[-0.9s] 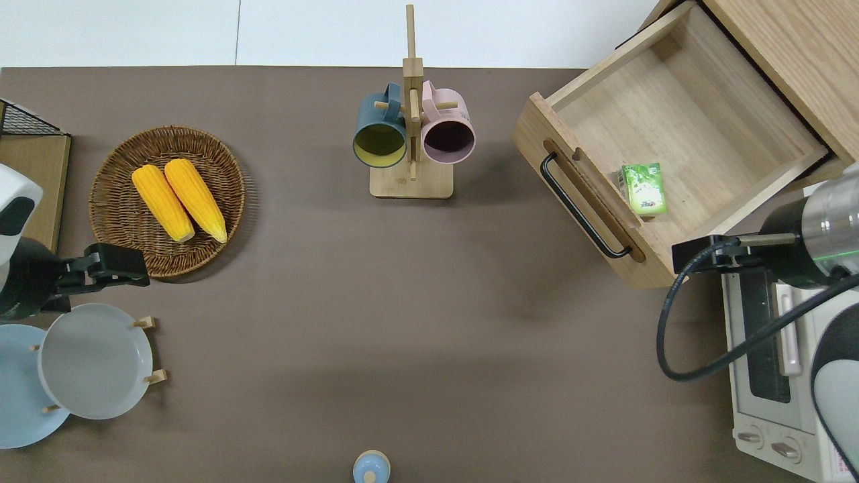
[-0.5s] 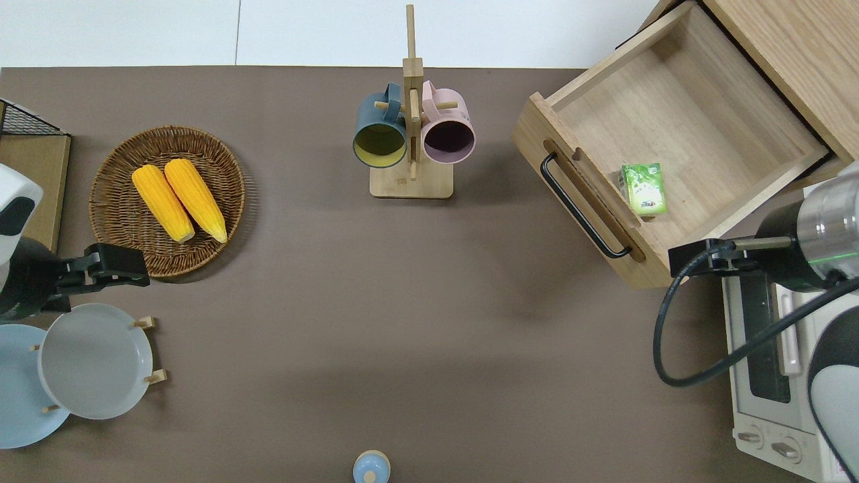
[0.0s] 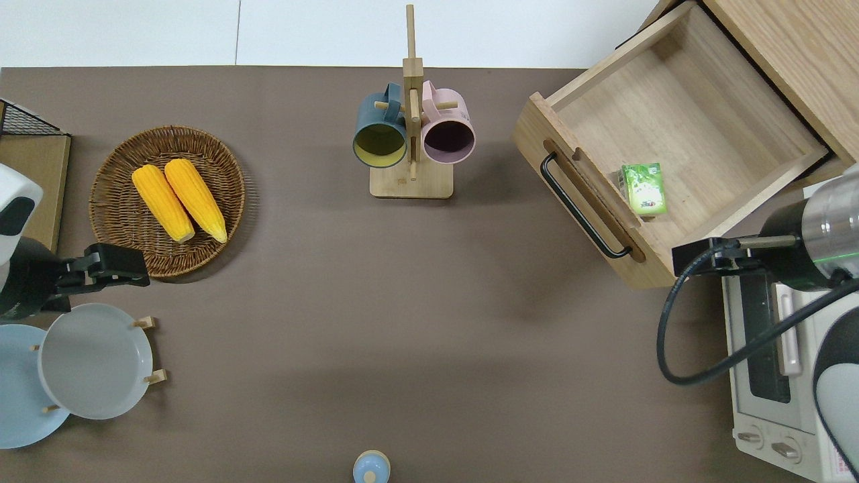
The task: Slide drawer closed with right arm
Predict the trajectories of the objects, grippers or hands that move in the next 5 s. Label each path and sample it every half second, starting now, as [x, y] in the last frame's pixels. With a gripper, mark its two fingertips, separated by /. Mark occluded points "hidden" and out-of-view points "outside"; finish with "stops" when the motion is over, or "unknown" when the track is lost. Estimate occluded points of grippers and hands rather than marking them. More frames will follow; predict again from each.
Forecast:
wooden drawer with black handle: [670, 145] [670, 145] [670, 145] [670, 145] [670, 145] [670, 145] [670, 145] [677, 139] [703, 121] [739, 96] [770, 73]
small green packet: [644, 189] [644, 189] [644, 189] [644, 189] [644, 189] [644, 189] hidden hidden hidden [718, 136] hidden
right gripper: [674, 250]/[676, 272] [686, 252]/[689, 274] [584, 255]/[592, 275] [555, 259]/[565, 275] [565, 237]/[576, 252] [574, 222]/[585, 236] [587, 209]/[597, 223] [596, 201]/[606, 215] [623, 181]/[633, 195] [658, 156]/[669, 169] [690, 133]/[701, 146]

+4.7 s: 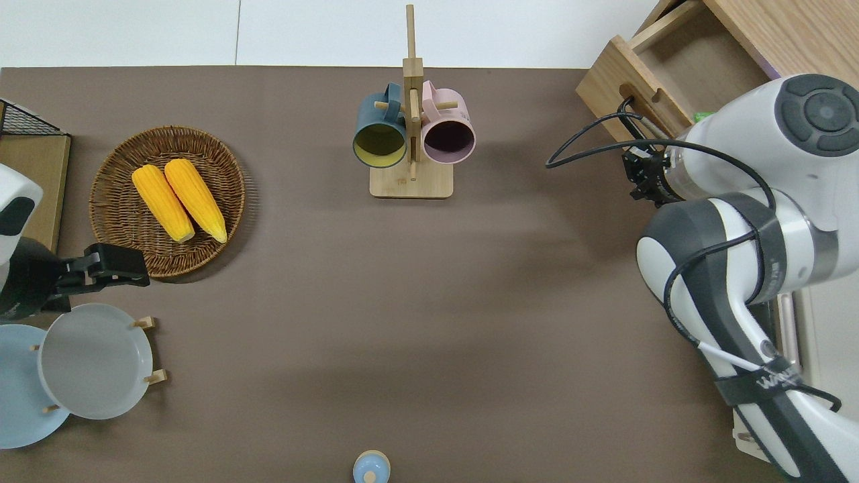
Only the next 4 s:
wooden drawer with black handle: [750, 87] [780, 66] [809, 44] [817, 38] stops
right gripper: [670, 148]/[680, 161] [700, 125]/[711, 139] [730, 103]/[741, 117] [738, 98]/[748, 112] [727, 103]/[737, 117] [655, 126]/[661, 142] [628, 138]/[633, 156] [632, 170]/[636, 190] [641, 205]/[645, 226]

